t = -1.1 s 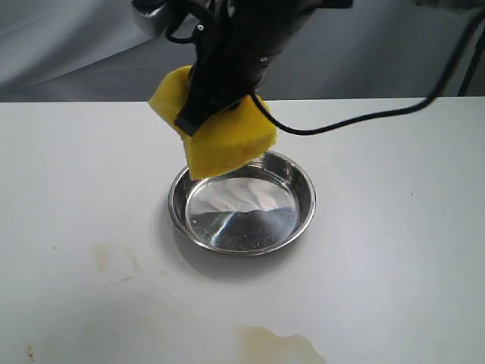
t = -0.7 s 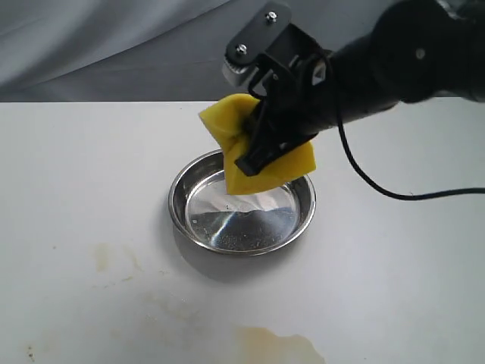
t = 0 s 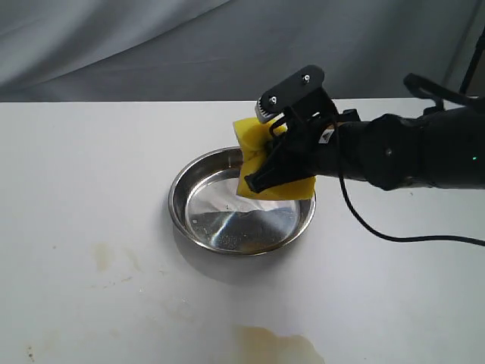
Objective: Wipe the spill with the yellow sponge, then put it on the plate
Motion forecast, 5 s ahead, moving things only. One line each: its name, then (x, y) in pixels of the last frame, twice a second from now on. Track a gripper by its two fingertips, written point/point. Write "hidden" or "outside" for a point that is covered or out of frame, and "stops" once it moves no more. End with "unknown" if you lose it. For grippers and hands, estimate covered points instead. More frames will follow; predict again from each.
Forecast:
yellow sponge: (273, 161) (269, 175) (242, 176) (228, 182) (219, 186) (217, 189) (222, 193) (232, 197) (237, 199) stops
round metal plate: (242, 201) (242, 201) (242, 201) (242, 201) (242, 201) (241, 201) (242, 200) (247, 200) (252, 200) stops
robot's right gripper: (268, 149)/(275, 144) (268, 166)/(275, 163) (236, 168)/(257, 158) (217, 159)/(271, 132) (228, 128)/(276, 96) (184, 209)/(221, 176) (194, 204)/(207, 189) (226, 200)/(227, 199) (210, 189)/(238, 157) (286, 113)/(286, 113) (402, 159)/(402, 159)

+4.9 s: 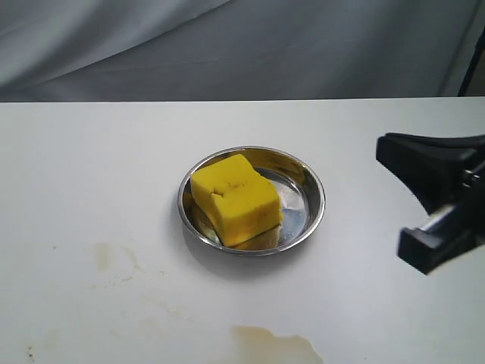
robot's right gripper: (382, 145)/(382, 145) (483, 129)/(483, 129) (451, 228)/(451, 228) (449, 272)/(449, 272) (476, 281)/(476, 281) outside outside outside outside outside outside

